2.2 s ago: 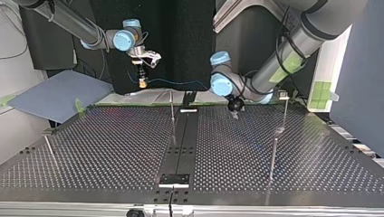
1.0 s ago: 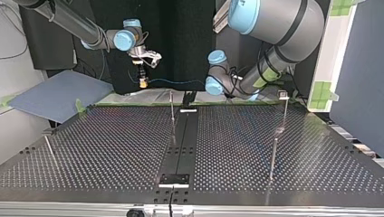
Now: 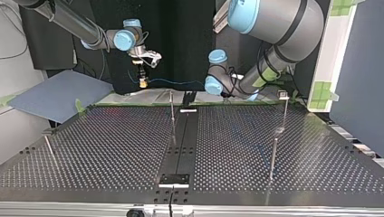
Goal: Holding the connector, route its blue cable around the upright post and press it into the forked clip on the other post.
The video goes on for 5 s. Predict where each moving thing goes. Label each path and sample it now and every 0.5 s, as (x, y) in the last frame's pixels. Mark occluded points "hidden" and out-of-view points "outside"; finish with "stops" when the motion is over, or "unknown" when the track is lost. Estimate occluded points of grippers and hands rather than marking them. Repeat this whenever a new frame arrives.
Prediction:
robot's left gripper: (228, 98) (224, 101) (224, 98) (225, 99) (228, 98) (227, 98) (226, 92) (222, 93) (227, 91) (222, 92) (220, 97)

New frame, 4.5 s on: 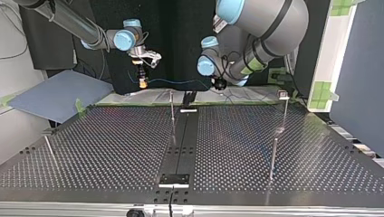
robot's left gripper: (222, 92) (220, 97) (218, 94) (212, 92) (206, 93) (206, 95) (202, 93) (196, 87) (188, 88) (185, 90) (186, 91)

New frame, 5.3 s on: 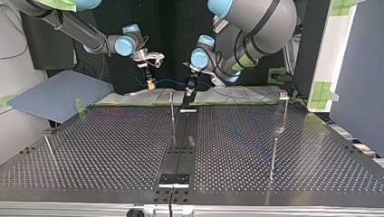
thin blue cable: (202, 82) (203, 83) (203, 83) (203, 83) (203, 82) (202, 82) (201, 84) (200, 87) (199, 89) stops
robot's left gripper: (188, 92) (194, 92) (198, 93) (202, 91) (195, 90) (193, 89) (192, 91) (191, 93) (190, 93) (188, 93) (186, 89)
robot's right gripper: (153, 84) (155, 85) (155, 85) (155, 84) (154, 84) (152, 84) (150, 86) (146, 89) (143, 89) stops

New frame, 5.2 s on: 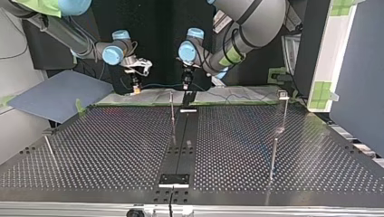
thin blue cable: (196, 87) (196, 89) (195, 91) (195, 94) (193, 102) (193, 104) (193, 101) (193, 98) stops
robot's left gripper: (185, 88) (183, 90) (181, 93) (180, 93) (180, 102) (182, 103) (184, 98) (178, 96) (174, 86) stops
robot's right gripper: (138, 89) (137, 92) (137, 95) (136, 96) (134, 97) stops

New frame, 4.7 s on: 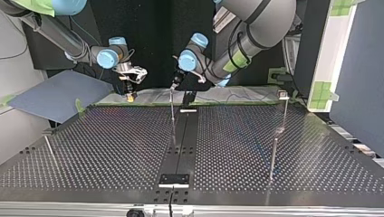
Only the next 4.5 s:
robot's left gripper: (173, 85) (176, 85) (177, 85) (181, 84) (185, 81) (194, 77) (202, 70) (210, 60) (217, 51) (218, 48)

